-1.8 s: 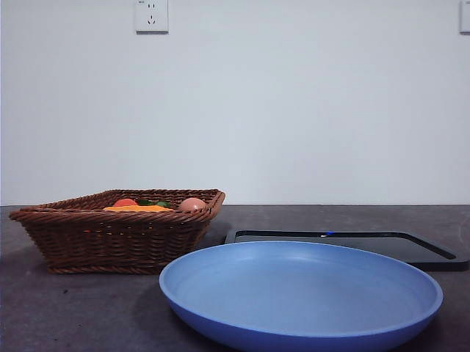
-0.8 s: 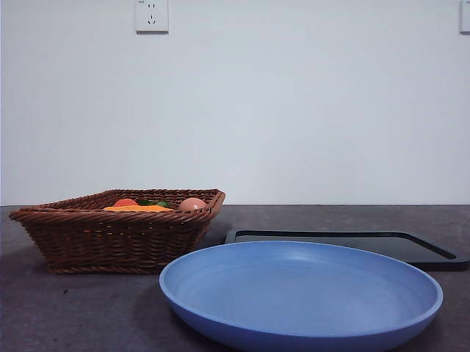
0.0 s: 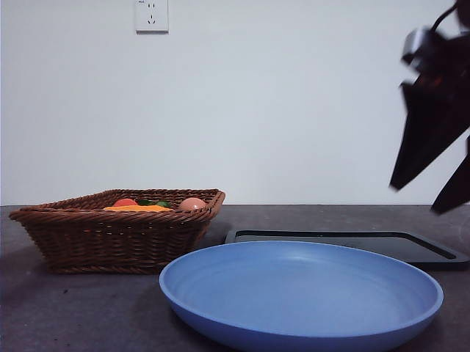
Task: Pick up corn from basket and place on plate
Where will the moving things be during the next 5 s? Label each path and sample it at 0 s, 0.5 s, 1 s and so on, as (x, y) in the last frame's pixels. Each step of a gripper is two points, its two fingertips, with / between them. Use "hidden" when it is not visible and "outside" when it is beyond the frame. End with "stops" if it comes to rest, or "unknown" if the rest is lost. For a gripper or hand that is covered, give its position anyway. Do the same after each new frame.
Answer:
blue plate: (301, 296) (300, 296) (310, 263) (343, 196) (370, 170) (372, 161) (371, 160) (335, 158) (307, 157) (308, 156) (322, 186)
orange-yellow corn cob: (137, 221) (137, 221) (135, 221) (131, 221) (134, 222) (140, 225) (148, 210) (216, 125) (276, 109) (291, 135) (308, 172)
left gripper: outside outside outside (32, 136)/(83, 121) (91, 207)/(150, 193) (107, 218)/(155, 212) (123, 202)/(155, 194) (194, 123)/(219, 103) (256, 108)/(289, 89) (266, 134)/(311, 118) (247, 73)/(292, 53)
right gripper: (393, 188)/(434, 212) (368, 259)/(398, 271) (381, 239)/(393, 244) (409, 169)/(420, 174) (435, 140)/(447, 146) (434, 132)/(446, 138) (432, 131)/(444, 138) (401, 142)/(411, 147) (379, 151)/(387, 155) (381, 151)/(390, 155) (395, 178)/(402, 182)

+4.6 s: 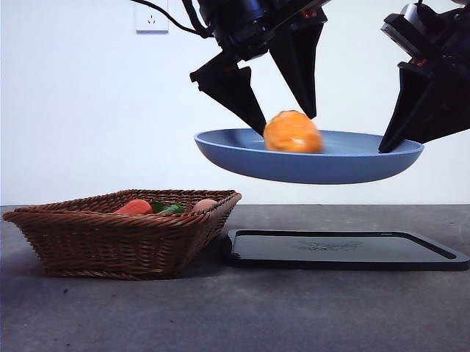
blue plate: (308, 155) (326, 195) (339, 216) (343, 231) stops
orange-yellow corn cob: (293, 135) (312, 182) (325, 207) (330, 223) stops
left gripper: (266, 136)/(313, 117) (241, 56)/(286, 36) (202, 19)/(241, 6) (194, 11)/(231, 0) (193, 11)/(231, 0) (201, 7)/(238, 0) outside outside outside outside outside
right gripper: (382, 151)/(390, 155) (398, 185)/(405, 190) (404, 210)/(410, 214) (396, 222)/(417, 232) (414, 105)/(438, 121) (437, 36)/(461, 53) (435, 25)/(468, 22) (420, 15)/(456, 4) (410, 6)/(444, 0) outside outside

